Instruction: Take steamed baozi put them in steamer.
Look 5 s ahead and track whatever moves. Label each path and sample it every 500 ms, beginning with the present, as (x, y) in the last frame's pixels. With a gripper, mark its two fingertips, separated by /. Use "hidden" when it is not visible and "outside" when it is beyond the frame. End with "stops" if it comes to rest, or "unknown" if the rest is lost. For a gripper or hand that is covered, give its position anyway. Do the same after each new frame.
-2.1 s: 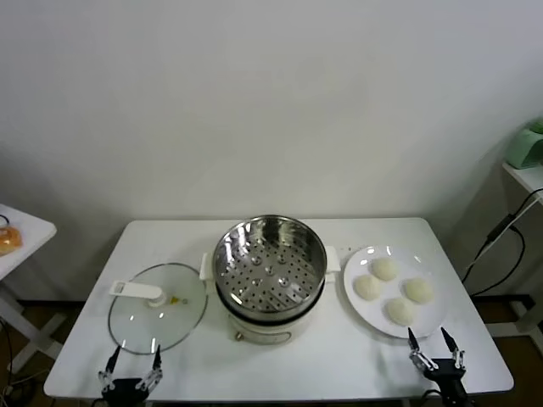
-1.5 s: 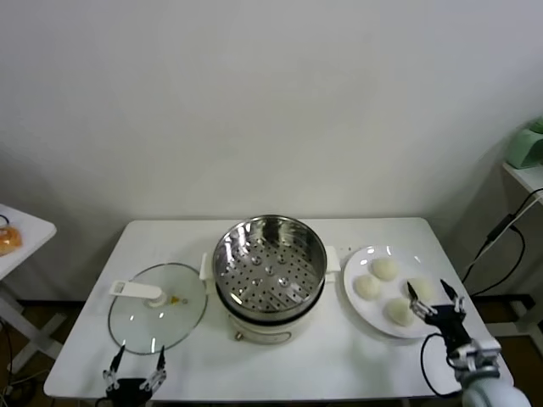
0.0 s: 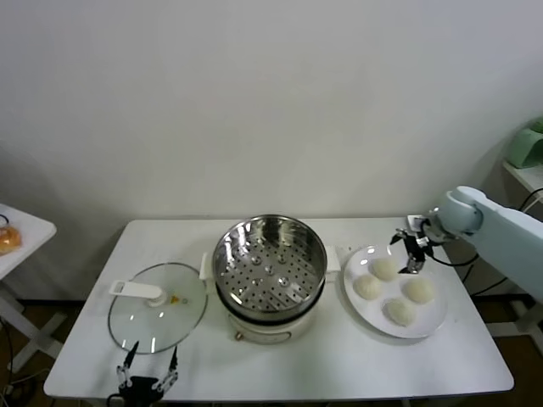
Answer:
white baozi: (384, 269) (384, 269) (384, 269) (383, 268) (382, 263) (382, 240) (350, 209) (295, 221) (274, 238) (270, 243) (268, 243)
robot's left gripper: (139, 340)/(176, 345) (135, 344)/(173, 348) (133, 347)/(170, 351) stops
robot's right gripper: (395, 246)/(404, 275) (390, 250)/(400, 277) (385, 254)/(394, 279) (385, 257)/(393, 280) (384, 254)/(392, 275) (376, 220)/(389, 242) (329, 199)/(349, 219) (275, 217)/(301, 229) (261, 233)/(287, 240) (258, 237)/(283, 244) (256, 229)/(286, 239)

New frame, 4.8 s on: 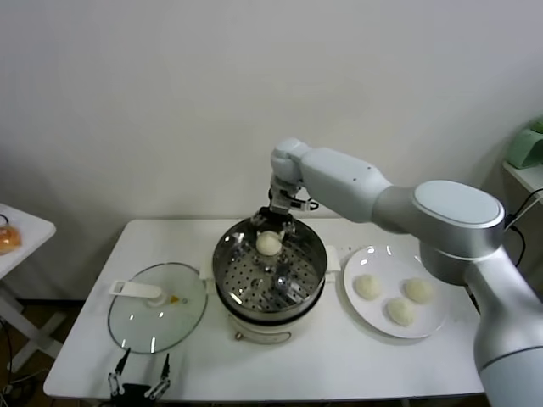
white baozi: (367, 287) (367, 287) (367, 287) (367, 287) (367, 287) (367, 286) (366, 285) (363, 270) (359, 244) (295, 232) (254, 249)
robot's left gripper: (130, 347)/(168, 352) (129, 349)/(168, 354) (130, 349)/(168, 355) (129, 353)/(167, 359) (125, 360)/(164, 366) (125, 361)/(164, 367) (125, 359)/(164, 365) (125, 359)/(163, 365) (130, 356)/(168, 362) stops
robot's right gripper: (254, 235)/(283, 244) (274, 210)/(303, 225) (342, 217)/(361, 243) (373, 250)/(385, 279) (368, 266)/(377, 293) (365, 272)/(373, 299) (365, 275)/(372, 297) (369, 267)/(377, 287) (349, 231)/(359, 253) (284, 223)/(293, 247) (247, 241)/(256, 263)

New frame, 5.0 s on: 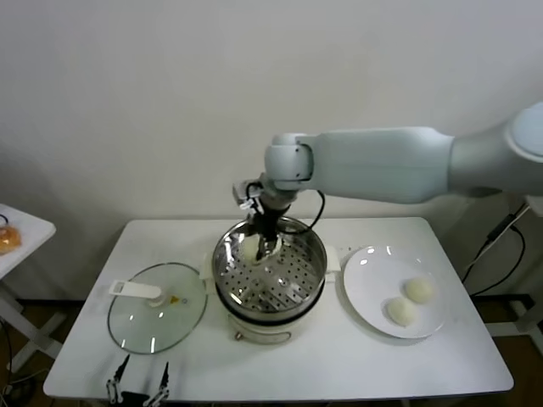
white baozi: (254, 249) (246, 259) (238, 270) stops
white baozi: (400, 311) (400, 311) (400, 311) (400, 311) (400, 311) (400, 311) (400, 311) (399, 310) (399, 302) (367, 266) (313, 258)
robot's left gripper: (130, 354)/(168, 360) (130, 356)/(168, 363) (131, 357)/(169, 364) (133, 357)/(170, 365) (134, 357)/(171, 365) (130, 362)/(168, 369) (130, 365)/(167, 373) (130, 366)/(168, 373) (130, 365)/(168, 373) (133, 365)/(170, 373) (135, 363)/(172, 371)
robot's right gripper: (247, 241)/(256, 263) (236, 255)/(245, 276) (233, 257)/(246, 282) (272, 238)/(289, 267) (362, 257)/(380, 288) (393, 281)/(409, 311) (398, 294)/(412, 324) (399, 297)/(410, 324) (395, 289)/(407, 313) (357, 253)/(377, 275) (298, 251)/(327, 265)

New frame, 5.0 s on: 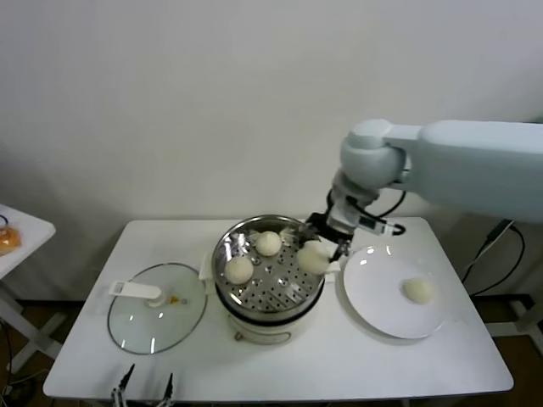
white baozi: (313, 258) (297, 272) (280, 286) (266, 297) stops
white baozi: (418, 290) (418, 290) (418, 290) (418, 290) (418, 290) (418, 290) (418, 290) (418, 290) (418, 290) (418, 289) (409, 273)
robot's right gripper: (298, 251)/(327, 265) (268, 284)/(298, 289) (256, 293)/(285, 295) (252, 294)/(280, 296) (254, 286)/(290, 289) (320, 254)/(351, 273) (396, 253)/(418, 280) (421, 266)/(437, 294) (417, 276)/(430, 303) (419, 280)/(428, 302) (414, 266)/(423, 286)

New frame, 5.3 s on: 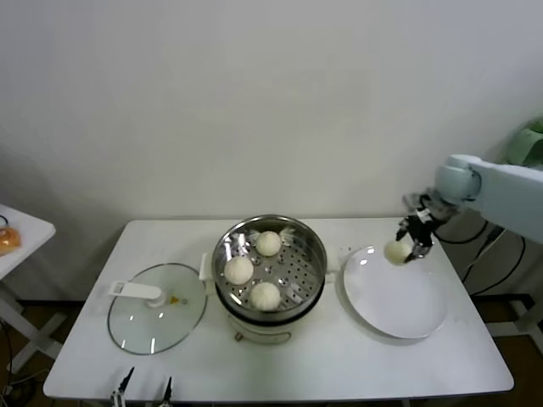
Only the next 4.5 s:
white baozi: (397, 252) (358, 250) (319, 248) (301, 253) (297, 262) stops
robot's left gripper: (134, 367)/(171, 376) (136, 364)/(173, 374) (134, 365)/(171, 374) (132, 366)/(169, 375) (131, 365)/(168, 374) (130, 365)/(167, 374) (132, 358)/(169, 367) (134, 354)/(172, 361) (135, 351)/(173, 359) (139, 348)/(177, 356)
robot's right gripper: (398, 243)/(407, 264) (352, 216)/(362, 239) (313, 229)/(324, 253) (297, 242)/(308, 264) (297, 252)/(307, 273) (295, 245)/(309, 273) (296, 220)/(304, 252) (301, 195)/(292, 228) (330, 196)/(306, 225) (363, 243)/(330, 262)

